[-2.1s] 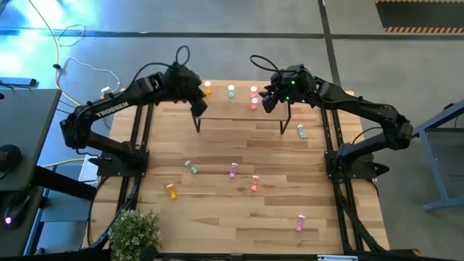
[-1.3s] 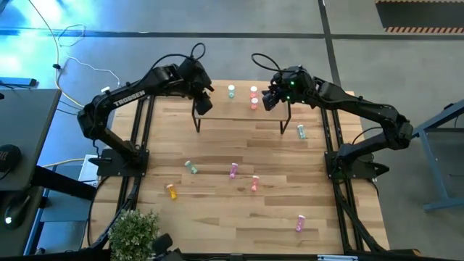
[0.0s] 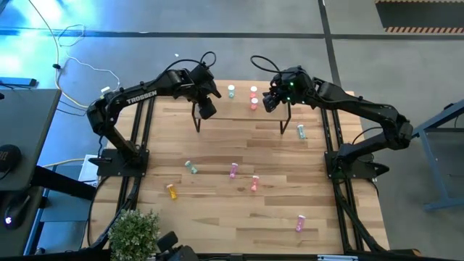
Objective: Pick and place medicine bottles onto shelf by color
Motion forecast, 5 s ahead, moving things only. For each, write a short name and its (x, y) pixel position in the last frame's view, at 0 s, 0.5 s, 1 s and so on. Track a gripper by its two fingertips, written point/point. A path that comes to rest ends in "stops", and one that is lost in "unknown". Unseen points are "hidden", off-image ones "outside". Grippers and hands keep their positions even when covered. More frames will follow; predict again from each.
robot's left gripper: (207, 100)/(209, 104) (205, 97)/(209, 104) (205, 96)/(210, 106) (202, 89)/(207, 99) (191, 105)/(198, 113) (186, 131)/(196, 136) (186, 156)/(198, 156) (188, 167)/(200, 163) (188, 171)/(198, 166) stops
robot's right gripper: (263, 94)/(269, 90) (263, 94)/(269, 90) (263, 94)/(269, 90) (264, 94)/(269, 90) (264, 95)/(270, 91) (266, 103)/(270, 97) stops

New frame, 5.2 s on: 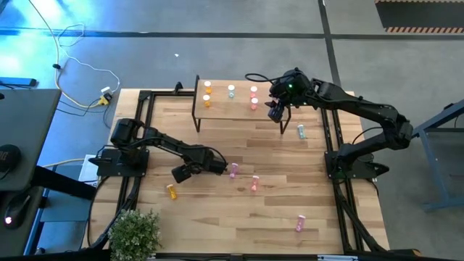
teal medicine bottle: hidden hidden hidden hidden hidden (221, 157) (229, 148) (238, 138) (241, 131) stops
robot's left gripper: (188, 171)/(197, 167) (190, 170)/(195, 168) (190, 171)/(194, 171) (196, 176)/(200, 177) (208, 165)/(211, 168) (224, 161)/(225, 166) (236, 155)/(238, 160) (242, 141)/(244, 146) (243, 132)/(244, 137) stops
robot's right gripper: (265, 103)/(269, 97) (266, 103)/(269, 97) (266, 103)/(269, 97) (263, 108)/(266, 102) (253, 122)/(255, 117) (240, 132)/(240, 125) (242, 129)/(238, 120) (247, 120)/(241, 109) (247, 129)/(243, 118) (242, 134)/(238, 123) (240, 133)/(238, 127)

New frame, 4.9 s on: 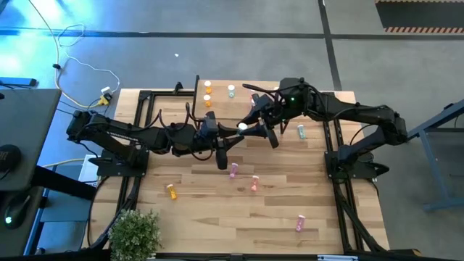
teal medicine bottle: (241, 130) (241, 129) (241, 124) (243, 101) (232, 99) (231, 101) stops
robot's left gripper: (243, 132)/(244, 137) (242, 131)/(245, 137) (231, 122)/(236, 135) (211, 116)/(216, 129) (208, 115)/(212, 128) stops
robot's right gripper: (240, 133)/(238, 126) (240, 132)/(238, 127) (238, 126)/(238, 120) (238, 100)/(241, 95) (228, 99)/(231, 95) (226, 103)/(229, 99) stops

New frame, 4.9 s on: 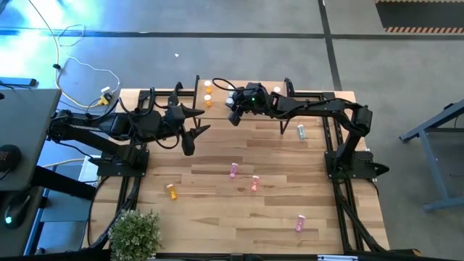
robot's left gripper: (206, 112)/(211, 125) (206, 112)/(211, 125) (205, 113)/(210, 126) (210, 128)/(216, 138) (220, 149)/(227, 158) (223, 159)/(231, 166) (226, 165)/(234, 172) (227, 167)/(235, 174) (225, 168)/(232, 175) (224, 170)/(228, 174) (226, 175)/(228, 178)
robot's right gripper: (226, 104)/(229, 100) (226, 100)/(230, 94) (224, 97)/(228, 90) (232, 86)/(237, 79) (253, 80)/(258, 73) (264, 78)/(269, 72) stops

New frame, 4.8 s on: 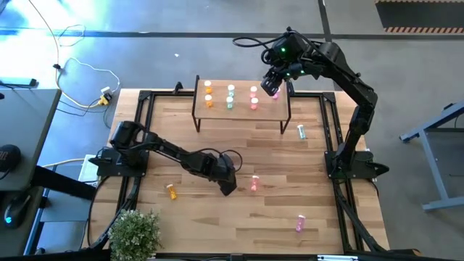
purple medicine bottle: hidden (234, 175) (239, 169) (244, 157) (247, 153) (251, 145) (252, 135) (252, 133) (252, 132) (256, 127) (275, 107)
robot's left gripper: (225, 173)/(227, 176) (228, 178)/(230, 182) (240, 167)/(241, 172) (242, 156)/(242, 161) (243, 156)/(243, 161) (251, 144)/(251, 150) (253, 136)/(253, 142) (253, 136)/(254, 141) (253, 135)/(253, 140) (251, 128)/(253, 138) (247, 119)/(252, 130)
robot's right gripper: (265, 78)/(270, 72) (265, 81)/(271, 72) (268, 108)/(271, 99) (268, 127)/(270, 117) (282, 137)/(286, 127) (269, 142)/(269, 131) (256, 135)/(257, 124) (251, 136)/(252, 127) (251, 134)/(252, 129) (252, 131)/(252, 126) (278, 102)/(281, 97)

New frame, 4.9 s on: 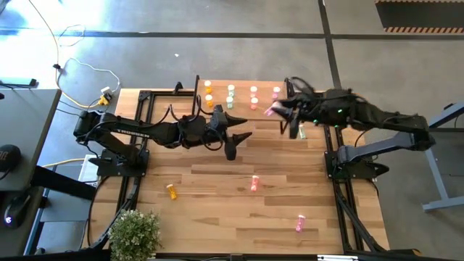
purple medicine bottle: (273, 109) (283, 102) (279, 105) stops
robot's left gripper: (248, 121)/(252, 133) (246, 113)/(252, 125) (246, 112)/(251, 123) (245, 111)/(251, 122) (245, 111)/(251, 122) (245, 111)/(251, 122) (245, 111)/(251, 122) (245, 111)/(251, 122) (245, 111)/(250, 122) stops
robot's right gripper: (271, 108)/(273, 103) (281, 101)/(284, 97) (274, 107)/(276, 103) (271, 106)/(274, 102) (272, 105)/(275, 101) (272, 105)/(275, 101) (272, 107)/(276, 101) (275, 107)/(280, 101) (282, 114)/(287, 108) (300, 109)/(307, 106) (312, 104)/(319, 105)

